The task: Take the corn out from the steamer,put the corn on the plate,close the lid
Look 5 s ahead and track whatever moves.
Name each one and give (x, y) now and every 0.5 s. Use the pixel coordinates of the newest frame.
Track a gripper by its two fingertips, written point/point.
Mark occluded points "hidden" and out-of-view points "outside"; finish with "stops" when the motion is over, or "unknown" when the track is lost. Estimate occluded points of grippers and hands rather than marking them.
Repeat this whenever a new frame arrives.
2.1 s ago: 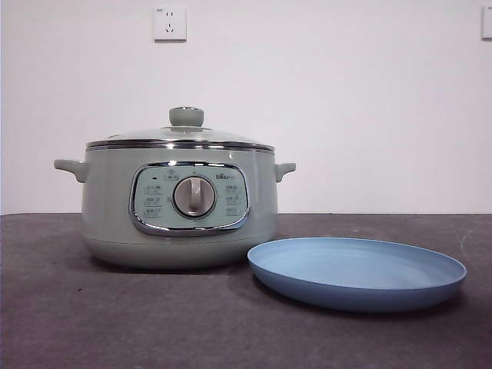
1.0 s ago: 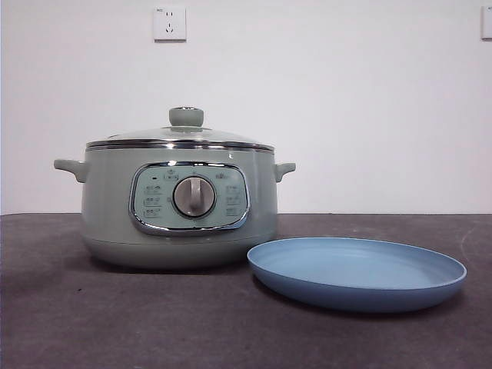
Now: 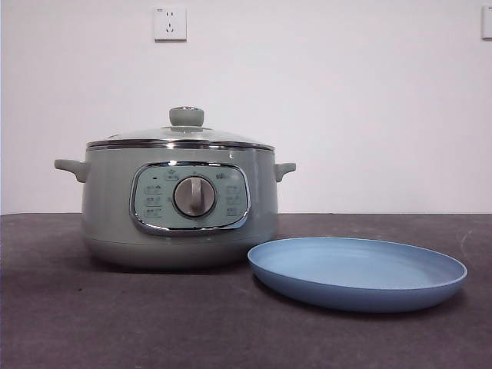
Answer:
glass lid with knob: (180, 134) (180, 134) (180, 134) (180, 134) (180, 134) (180, 134) (180, 134) (180, 133) (181, 125) (182, 77) (145, 12)
left gripper: outside outside outside (95, 22)/(135, 10) (147, 72)/(192, 54) (165, 119)/(211, 111) (169, 125)/(214, 122) (172, 124)/(208, 125) (173, 114)/(209, 115) (181, 68)/(217, 69) outside

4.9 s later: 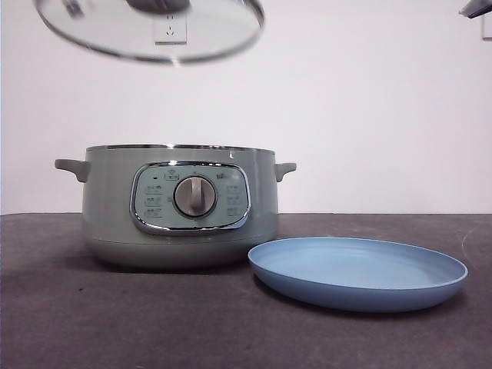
glass lid with knob: (150, 17) (135, 1) hidden hidden hidden hidden hidden hidden hidden hidden hidden
yellow corn cob: hidden hidden hidden hidden hidden hidden hidden (238, 29) (347, 18) (360, 210) (356, 260)
right gripper: (459, 12)/(466, 15) (449, 7)/(456, 12) (380, 0)/(400, 20) (243, 6)/(297, 59) (171, 86)/(230, 114) (144, 164)/(209, 173) (146, 202)/(203, 208) (207, 44)/(244, 35) (306, 36)/(350, 19) (317, 213)/(361, 202) (314, 234)/(362, 230)

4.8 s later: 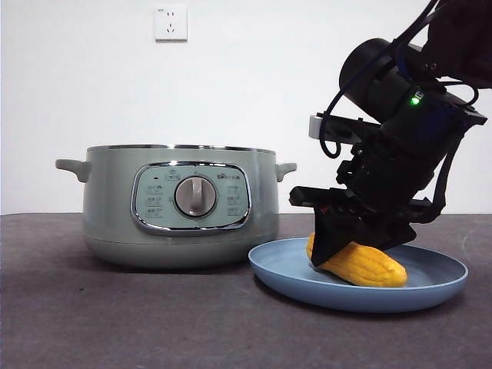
glass lid with knob: hidden (106, 12) (141, 66) (172, 106) (176, 118) (174, 126) (173, 128) (176, 131) stops
left gripper: outside outside (152, 78)/(194, 77) (162, 87)/(201, 86) (167, 104)/(205, 104) (167, 116)/(204, 117) (166, 119)/(204, 120) (169, 123)/(207, 124) stops
right gripper: (314, 265)/(355, 255) (313, 181)/(375, 186) (372, 63)/(445, 87) outside outside outside outside outside outside outside outside

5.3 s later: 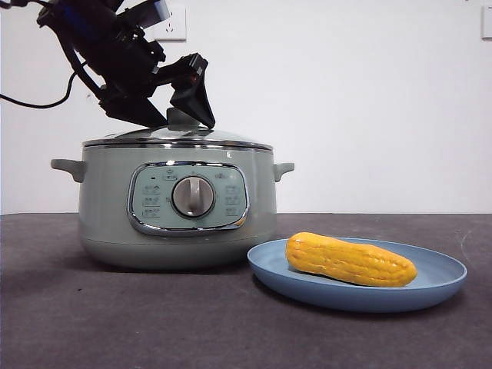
left gripper: (168, 125)/(212, 128) (162, 95)/(206, 87) outside outside outside outside outside outside outside outside outside

